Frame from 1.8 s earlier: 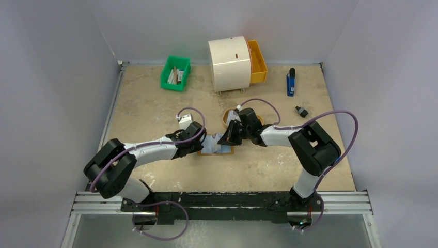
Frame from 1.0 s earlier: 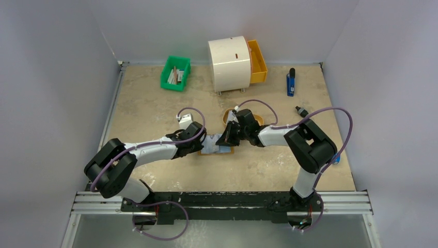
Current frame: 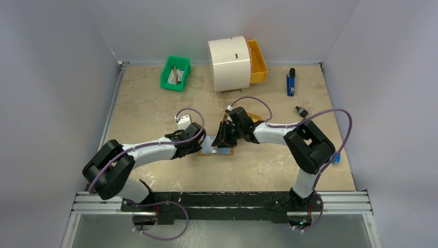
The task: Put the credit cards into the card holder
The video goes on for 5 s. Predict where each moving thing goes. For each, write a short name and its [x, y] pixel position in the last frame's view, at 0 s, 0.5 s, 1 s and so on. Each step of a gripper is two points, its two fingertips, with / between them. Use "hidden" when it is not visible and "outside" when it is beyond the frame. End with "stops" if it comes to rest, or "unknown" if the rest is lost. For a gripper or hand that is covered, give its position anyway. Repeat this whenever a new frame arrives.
robot's left gripper: [194, 147]/[197, 146] [195, 146]/[198, 145] [195, 146]/[198, 145] [194, 146]/[197, 145] [188, 139]/[195, 137] [185, 141]/[193, 138] [185, 143]/[193, 140] stops
robot's right gripper: [212, 145]/[217, 146] [210, 145]/[215, 146] [208, 147]/[214, 147] [211, 145]/[219, 146] [240, 117]/[246, 119] [237, 120]/[245, 124] [235, 119]/[243, 123] [237, 119]/[242, 122] [239, 121]/[243, 122] [241, 120]/[241, 120] [241, 118]/[241, 118]

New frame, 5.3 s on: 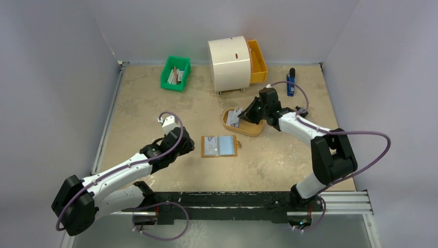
silver credit card: [236, 116] [236, 115] [236, 129] [238, 146] [241, 151] [241, 151] [238, 152] [234, 153] [232, 152] [229, 153] [226, 152]
robot's left gripper: [186, 144]/[192, 142] [185, 144]/[192, 142] [188, 143]/[196, 141] [207, 141]/[216, 139] [218, 142]/[226, 142] [218, 144]/[222, 144] [218, 144]/[220, 143] [218, 144]/[220, 143] [215, 140]/[222, 139] stops
robot's right gripper: [239, 116]/[239, 116] [239, 113]/[239, 113] [240, 116]/[240, 116] [241, 148]/[241, 148] [245, 151]/[245, 151] [245, 151]/[245, 151] [241, 150]/[241, 150] [237, 152]/[237, 152] [235, 151]/[235, 151] [232, 151]/[232, 151] [228, 150]/[228, 150]

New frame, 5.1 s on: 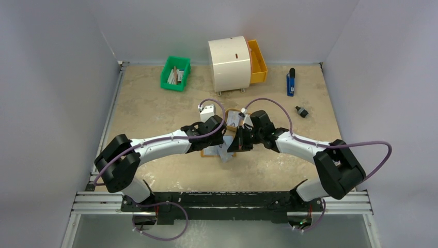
silver credit card: [225, 152] [225, 151] [224, 150] [223, 149] [221, 148] [219, 147] [219, 146] [220, 146] [220, 146] [218, 145] [215, 146]
robot's left gripper: [214, 138]/[221, 137] [208, 139]/[210, 139] [199, 145]/[201, 145] [197, 145]/[199, 145] stops
robot's right gripper: [228, 150]/[228, 150] [229, 149]/[229, 149] [227, 148]/[227, 148] [225, 148]/[225, 148] [224, 148]/[224, 148] [222, 146]/[222, 146] [221, 145]/[221, 145] [223, 146]/[223, 146] [223, 147]/[223, 147] [222, 145]/[222, 145] [219, 146]/[219, 146]

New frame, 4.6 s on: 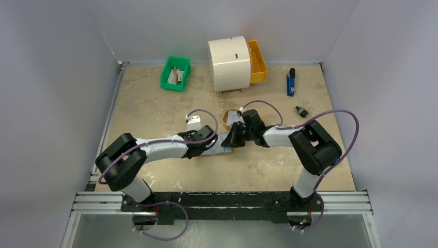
robot's left gripper: [196, 146]/[197, 146] [196, 146]/[197, 146] [196, 146]/[197, 146] [197, 146]/[198, 146] [198, 146]/[199, 146] [199, 146]/[200, 146] [200, 147]/[201, 147] [193, 144]/[199, 143] [185, 143]/[194, 141] [186, 146]/[197, 143] [186, 147]/[197, 144]
robot's right gripper: [222, 145]/[222, 145] [219, 146]/[219, 146] [221, 146]/[221, 146] [221, 145]/[221, 145] [218, 145]/[218, 146] [215, 143]/[219, 145] [211, 145]/[215, 147] [216, 139]/[227, 141] [242, 113]/[251, 117] [236, 120]/[246, 125] [235, 119]/[243, 123]

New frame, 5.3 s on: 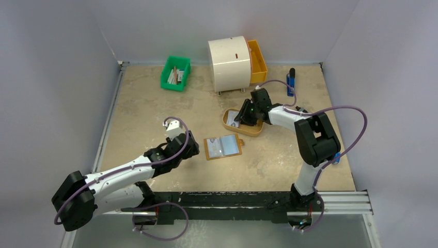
silver credit card: [233, 119] [233, 119] [234, 119] [235, 118] [237, 117] [239, 115] [240, 113] [242, 131] [245, 150] stops
robot's left gripper: [186, 148]/[197, 145] [186, 148]/[196, 145] [186, 148]/[196, 145] [186, 149]/[196, 146] [186, 149]/[196, 146] [184, 148]/[194, 145] [184, 147]/[195, 144] [196, 146]/[206, 144] [216, 141]/[226, 140] [219, 143]/[229, 142] [221, 142]/[225, 142]
robot's right gripper: [236, 120]/[241, 122] [234, 119]/[241, 123] [237, 121]/[240, 123] [240, 121]/[241, 122] [241, 119]/[241, 119] [244, 113]/[244, 113] [242, 113]/[242, 113] [239, 132]/[239, 132] [248, 150]/[248, 150] stops

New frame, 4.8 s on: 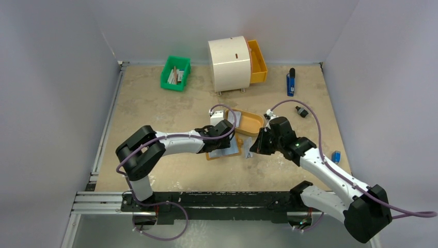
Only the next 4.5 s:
silver credit card: [248, 148] [243, 151] [238, 154] [237, 154] [237, 153] [234, 155] [231, 156] [229, 153] stops
robot's left gripper: [221, 142]/[227, 142] [221, 142]/[222, 142] [219, 143]/[220, 143] [219, 144]/[219, 144] [219, 144]/[219, 144] [218, 144]/[219, 144] [215, 143]/[219, 142] [214, 140]/[222, 139] [216, 140]/[220, 139] [214, 140]/[215, 140]
robot's right gripper: [251, 149]/[251, 149] [244, 151]/[244, 151] [241, 154]/[241, 154] [240, 155]/[240, 155] [239, 152]/[239, 152] [238, 155]/[238, 155] [234, 155]/[234, 155] [231, 153]/[231, 153] stops

